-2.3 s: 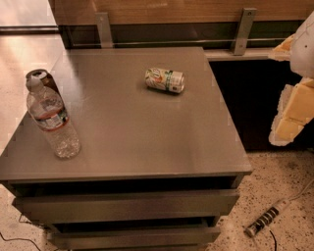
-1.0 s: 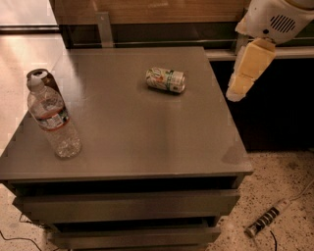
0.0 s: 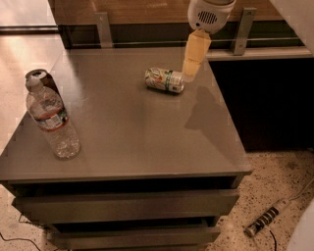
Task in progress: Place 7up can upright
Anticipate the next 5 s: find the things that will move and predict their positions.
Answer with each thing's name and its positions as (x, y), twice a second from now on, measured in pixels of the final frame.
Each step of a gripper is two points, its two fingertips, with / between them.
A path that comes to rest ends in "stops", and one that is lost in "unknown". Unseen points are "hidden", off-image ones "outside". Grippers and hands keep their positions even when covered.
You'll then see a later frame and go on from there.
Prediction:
robot gripper with yellow fingers: (187, 79)/(196, 31) (183, 79)/(191, 31) (173, 77)/(180, 34) (166, 78)/(174, 40) (161, 81)/(170, 45) (154, 84)/(165, 48) (150, 86)/(162, 51) (149, 88)/(160, 54) (153, 90)/(162, 56) (153, 93)/(164, 61) (154, 93)/(164, 64)

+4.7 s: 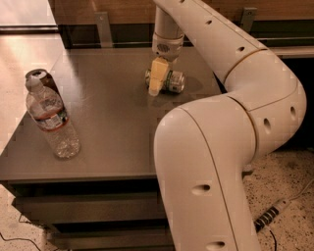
white and green 7up can: (165, 80) (165, 80) (165, 79) (165, 78) (165, 77) (177, 70) (187, 64) (188, 56) (185, 49) (182, 42) (177, 43)
robot gripper with yellow fingers: (154, 94)/(164, 62) (155, 92)/(164, 66) (156, 88)/(162, 71) (156, 87)/(162, 71) (156, 86)/(162, 70) (167, 79)/(173, 62) (175, 73)/(182, 55) (176, 65)/(182, 47) (173, 57)/(178, 40) (169, 49)/(174, 33) (164, 50)/(169, 34)

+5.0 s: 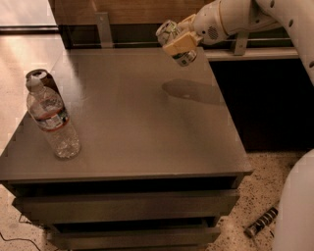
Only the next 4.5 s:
white and green 7up can: (177, 43) (170, 48) (164, 51) (163, 55) (162, 58) (160, 60) (158, 62) (160, 65) (162, 67) (163, 69)
robot gripper with yellow fingers: (164, 50)/(169, 34) (158, 54)/(163, 38) (154, 57)/(159, 42) (153, 59)/(158, 45) (153, 61)/(157, 48) (150, 63)/(155, 49) (150, 65)/(154, 51) (151, 67)/(156, 54) (153, 69)/(157, 57) (155, 71)/(158, 58)

